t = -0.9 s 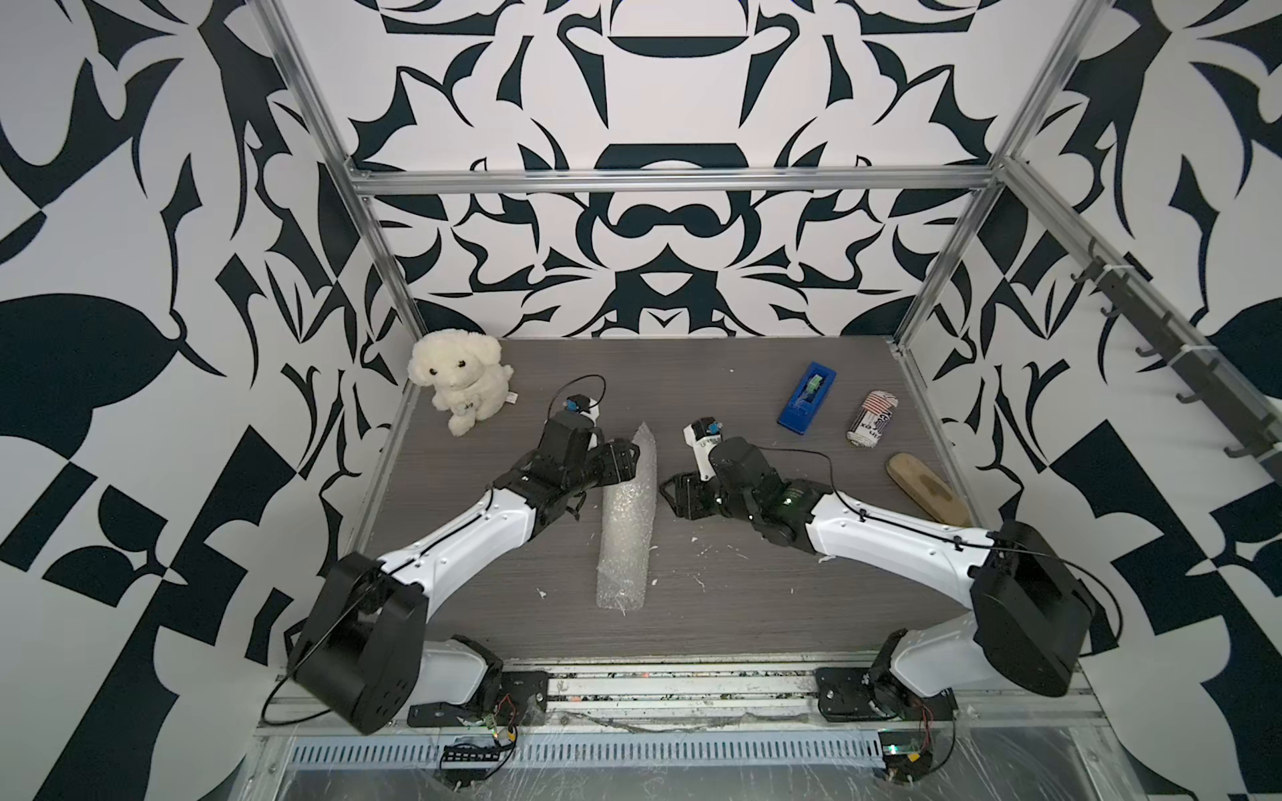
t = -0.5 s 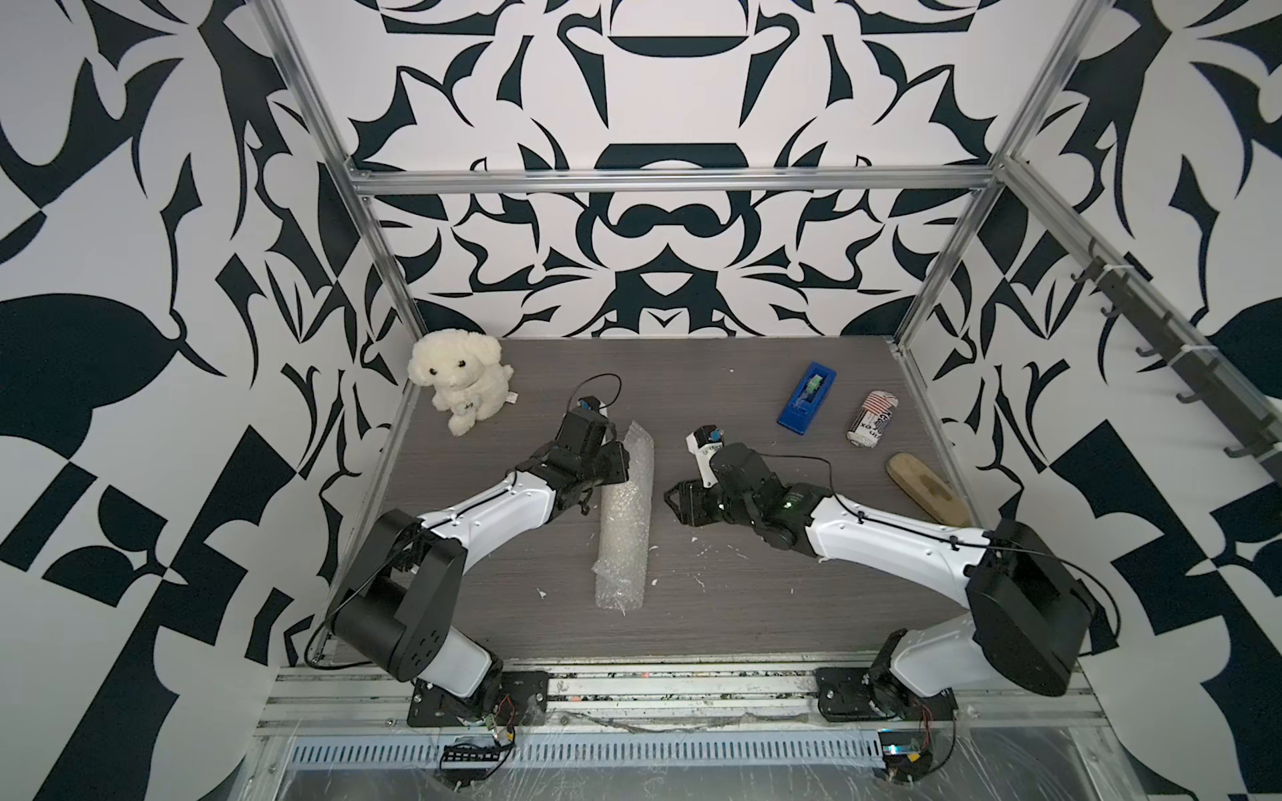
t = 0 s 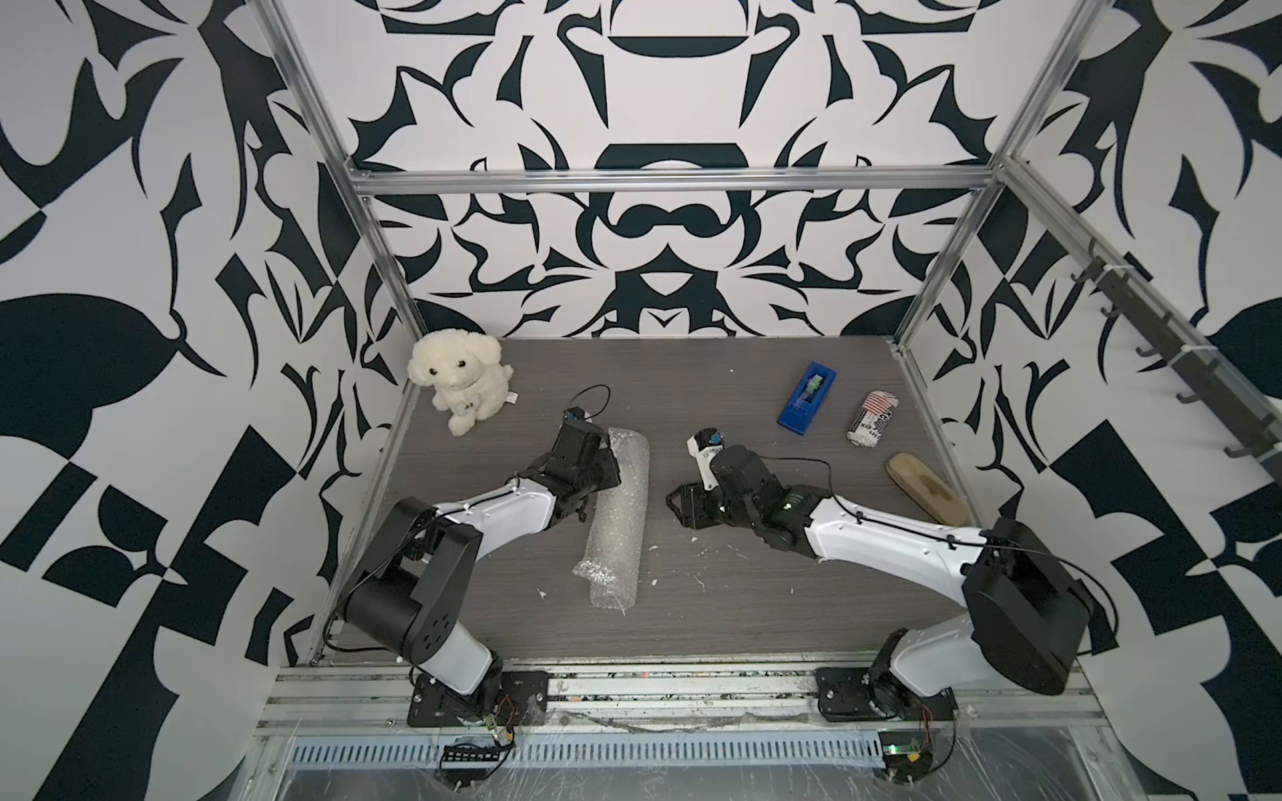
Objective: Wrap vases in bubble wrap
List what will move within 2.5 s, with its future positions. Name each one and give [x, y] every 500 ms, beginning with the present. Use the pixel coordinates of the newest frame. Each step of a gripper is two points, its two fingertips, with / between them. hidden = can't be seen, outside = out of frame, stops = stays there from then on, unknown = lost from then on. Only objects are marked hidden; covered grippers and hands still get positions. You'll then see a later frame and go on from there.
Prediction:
robot's left gripper: [603, 464]/[612, 462] [572, 464]/[617, 449] [447, 442]/[500, 420] [450, 464]/[501, 451] stops
robot's right gripper: [668, 499]/[690, 495] [672, 493]/[701, 486] [783, 453]/[838, 448] [816, 478]/[868, 474] [794, 479]/[841, 471] [800, 462]/[848, 459]

